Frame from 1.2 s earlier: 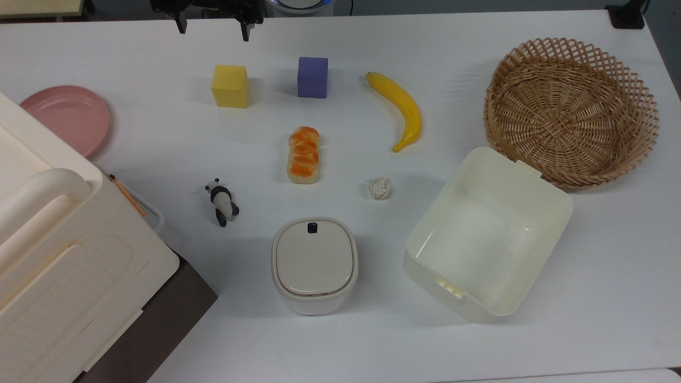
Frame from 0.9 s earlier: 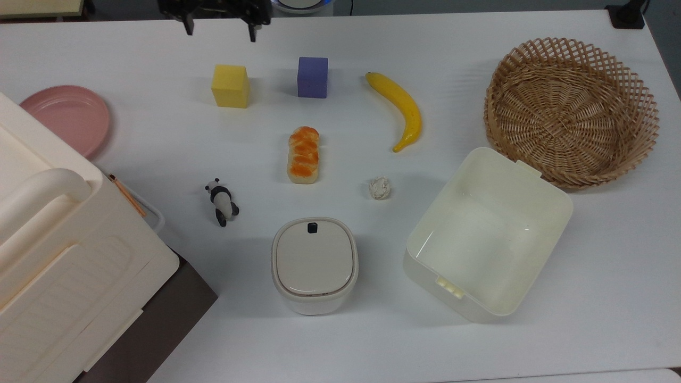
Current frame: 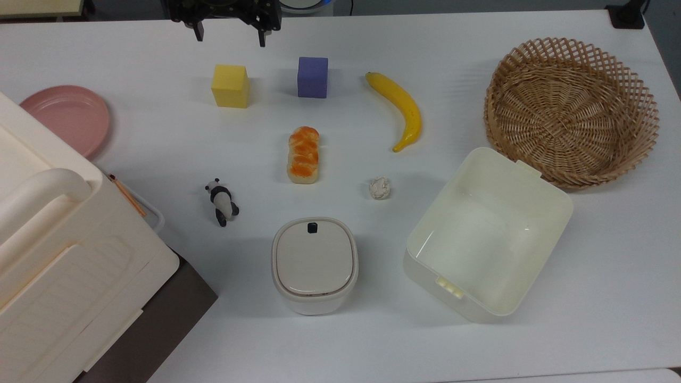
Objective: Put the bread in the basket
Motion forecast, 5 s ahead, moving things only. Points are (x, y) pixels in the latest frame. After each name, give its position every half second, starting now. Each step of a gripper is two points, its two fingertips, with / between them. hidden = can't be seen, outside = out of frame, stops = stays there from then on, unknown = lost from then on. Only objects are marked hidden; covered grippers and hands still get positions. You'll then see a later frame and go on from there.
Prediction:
golden bread roll: (304, 155) (304, 155) (304, 155) (304, 155) (304, 155) (304, 155) (304, 155) (302, 153) (346, 132) (426, 101) (516, 81)
gripper: (205, 38)/(260, 44) (205, 38)/(261, 44) (215, 40)/(271, 44) (255, 43)/(309, 43) (268, 56)/(319, 54) (261, 115)/(308, 114) (278, 157)/(322, 157) (288, 163)/(316, 163) (316, 137)/(323, 137) (423, 104)/(432, 103) (524, 78)/(535, 76)

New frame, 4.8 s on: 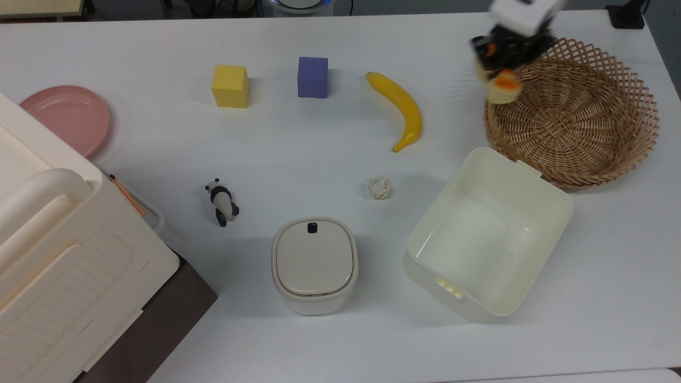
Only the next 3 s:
golden bread roll: (497, 78) (552, 90) (556, 115) stops
gripper: (494, 82)/(503, 81) (547, 97)/(560, 95) (541, 109)/(575, 105) (492, 81)/(542, 79) (337, 64)/(395, 67) (217, 31)/(277, 35) (212, 37)/(270, 41)

